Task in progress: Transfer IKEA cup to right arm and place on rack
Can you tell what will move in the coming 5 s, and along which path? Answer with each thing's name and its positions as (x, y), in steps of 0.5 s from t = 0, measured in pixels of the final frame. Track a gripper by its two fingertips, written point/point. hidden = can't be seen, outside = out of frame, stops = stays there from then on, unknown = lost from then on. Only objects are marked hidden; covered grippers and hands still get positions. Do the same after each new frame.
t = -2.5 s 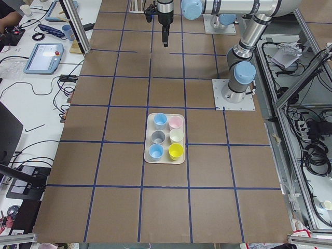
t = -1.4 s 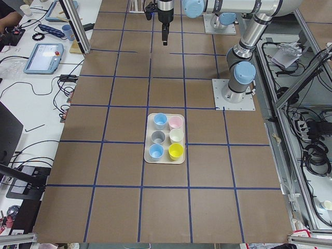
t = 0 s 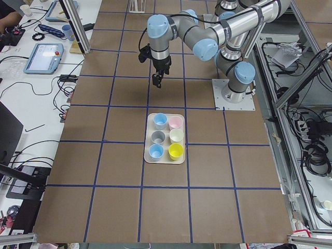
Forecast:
light blue cup: (160, 121) (160, 121) (160, 121) (160, 121) (160, 121) (159, 119) (158, 117) hidden hidden hidden (156, 15)
robot's left gripper: (160, 87)/(167, 75) (155, 110)/(165, 99) (150, 121)/(161, 112) (150, 126)/(161, 116) (150, 128)/(160, 119) (152, 127)/(158, 122) (154, 122)/(154, 121) (149, 103)/(149, 102) (149, 70)/(149, 69) (154, 43)/(154, 42) (159, 21)/(159, 21)

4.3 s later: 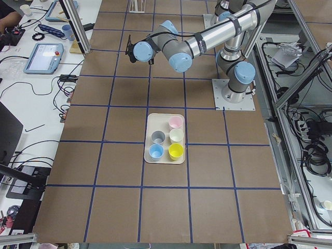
light blue cup: hidden (156, 15) (157, 13) (159, 11) (160, 8) (161, 6) (162, 5) stops
robot's left gripper: (152, 52)/(152, 52) (158, 28)/(158, 28) (161, 14)/(161, 14) (163, 14)/(163, 14) (165, 12)/(165, 12) (165, 11)/(164, 10) (167, 9)/(166, 8) stops
robot's right gripper: outside outside outside outside outside outside outside outside outside outside/(156, 3) outside/(158, 4)

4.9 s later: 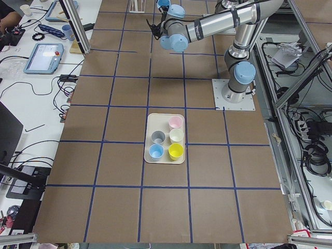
light blue cup: (163, 4) (163, 3) (162, 3) (160, 2) (157, 2) (155, 2) hidden hidden hidden hidden hidden
robot's left gripper: (168, 7)/(168, 7) (168, 7)/(168, 7) (168, 7)/(167, 6) (169, 9)/(162, 1) (169, 12)/outside (176, 23)/(168, 7) (173, 42)/(168, 29) (171, 40)/(168, 30) (170, 42)/(167, 33) (164, 46)/(164, 36) (161, 48)/(163, 38)
robot's right gripper: outside/(157, 4) outside/(159, 4) outside/(159, 4) outside/(159, 3) outside/(156, 1) outside outside outside outside outside outside

